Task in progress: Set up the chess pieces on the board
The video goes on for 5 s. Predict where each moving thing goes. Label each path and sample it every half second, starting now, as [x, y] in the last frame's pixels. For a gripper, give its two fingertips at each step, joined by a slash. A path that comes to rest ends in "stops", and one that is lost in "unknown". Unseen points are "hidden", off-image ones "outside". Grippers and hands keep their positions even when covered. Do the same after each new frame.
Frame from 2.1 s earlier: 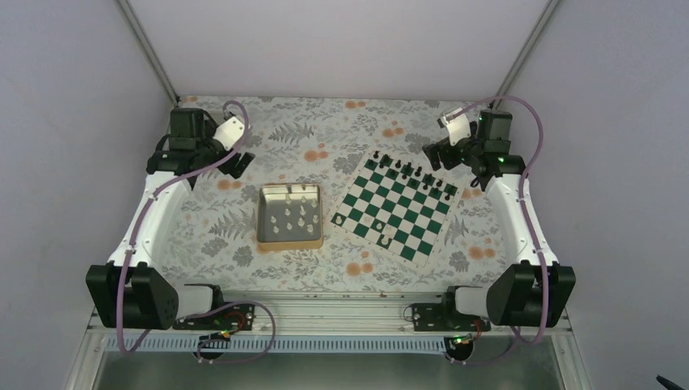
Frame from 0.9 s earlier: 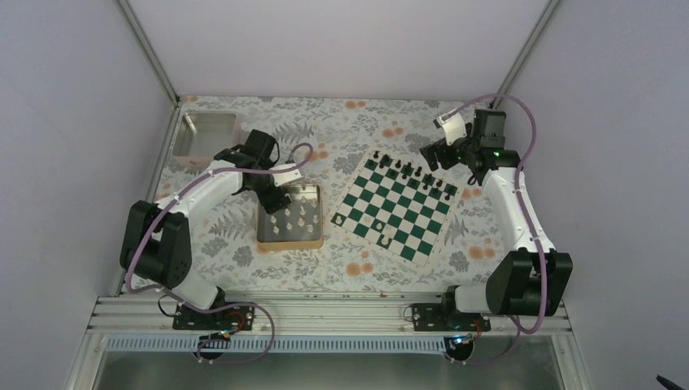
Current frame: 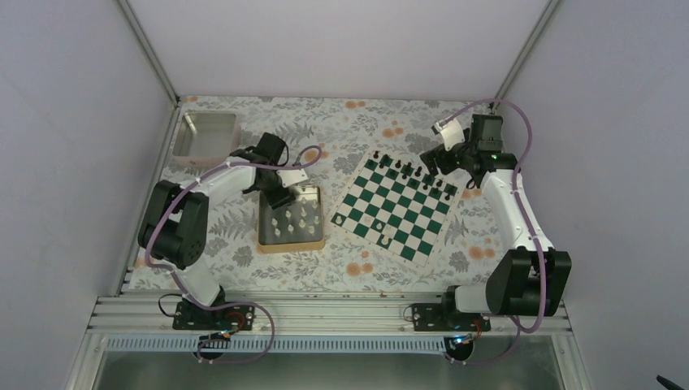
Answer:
robot's left gripper: [283, 185]/[292, 204] [281, 171]/[291, 191] [282, 190]/[288, 202] [284, 191]/[290, 204] [287, 193]/[292, 204] [289, 196]/[291, 201] [293, 193]/[294, 196] [321, 181]/[322, 185] [347, 213]/[347, 216] [362, 234]/[362, 237] [376, 233]/[375, 237]

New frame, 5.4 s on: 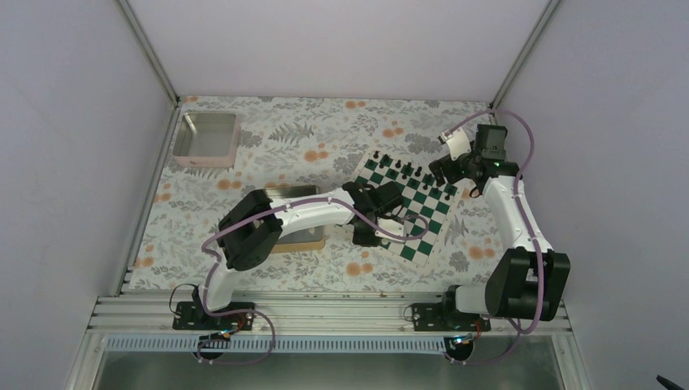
robot's left gripper: [374, 237]/[373, 240] [377, 234]/[377, 237] [377, 234]/[376, 237] [377, 231]/[375, 239] [376, 223]/[374, 237] [349, 182]/[349, 202] [309, 190]/[311, 201] [316, 197]/[318, 207] [316, 201]/[317, 209] [316, 201]/[317, 203] [338, 180]/[338, 183]

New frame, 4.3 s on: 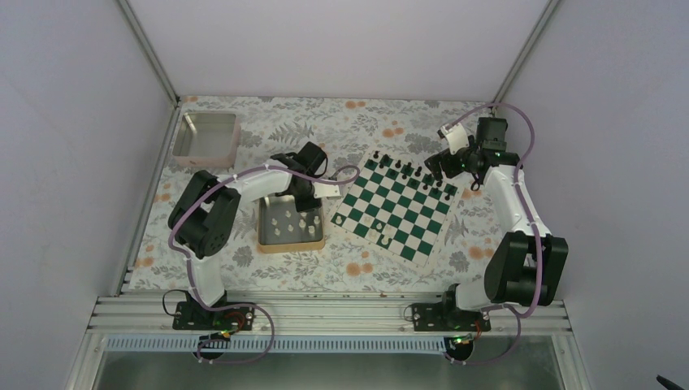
robot's left gripper: [316, 203]/[316, 205] [319, 187]/[319, 190] [352, 207]/[352, 210] [353, 220]/[352, 222] [356, 228]/[356, 231] [363, 227]/[363, 230] [363, 228]/[362, 231] [362, 228]/[362, 231] [363, 226]/[362, 234] [362, 219]/[360, 230] [331, 195]/[331, 208]

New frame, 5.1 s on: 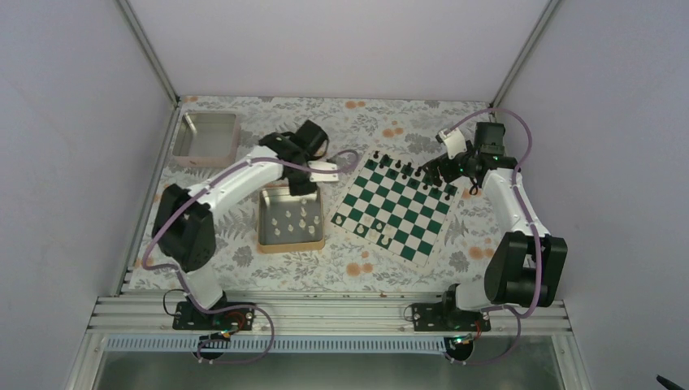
robot's left gripper: [309, 178]/[310, 191] [298, 195]/[299, 207] [304, 200]/[305, 211] [304, 203]/[305, 212] [304, 207]/[305, 215] [304, 209]/[304, 211] [323, 184]/[323, 186] [348, 213]/[348, 215] [351, 222]/[351, 225] stops

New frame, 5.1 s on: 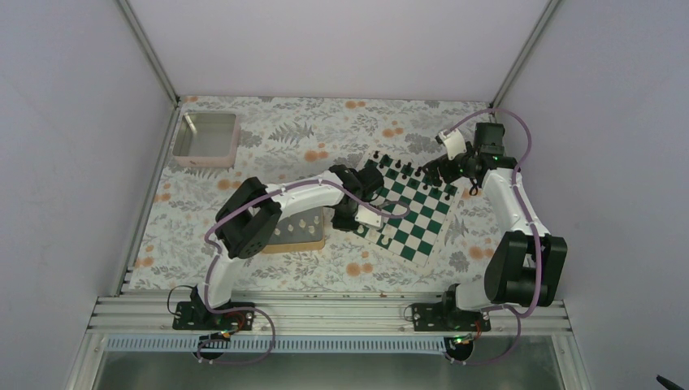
robot's left gripper: [350, 224]/[349, 227] [350, 218]/[349, 227] [345, 201]/[344, 216] [301, 205]/[302, 220] [310, 211]/[310, 224] [313, 218]/[313, 226] [313, 220]/[313, 228] [311, 221]/[311, 230] [314, 223]/[314, 233] stops

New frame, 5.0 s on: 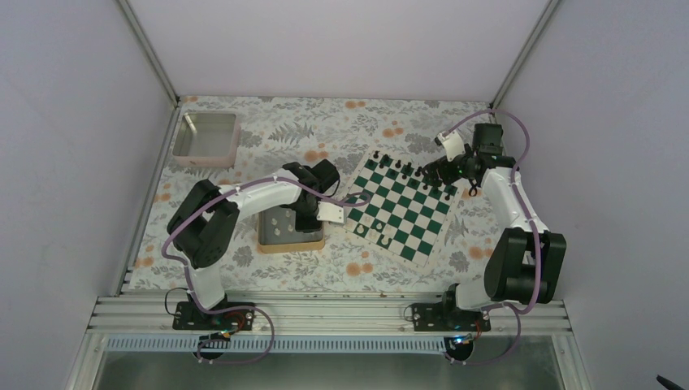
robot's left gripper: [314, 226]/[314, 230] [315, 214]/[315, 217] [309, 217]/[309, 225] [314, 221]/[313, 231] [316, 221]/[316, 229] [315, 225]/[315, 227] [317, 210]/[317, 212] [367, 204]/[366, 206] [402, 228]/[401, 231] [410, 245]/[409, 247] [413, 246]/[411, 249]
robot's right gripper: [423, 171]/[449, 157] [423, 171]/[449, 157] [423, 172]/[449, 158] [423, 173]/[449, 159] [423, 173]/[449, 159] [423, 173]/[449, 159] [423, 173]/[449, 159] [436, 171]/[465, 162] stops

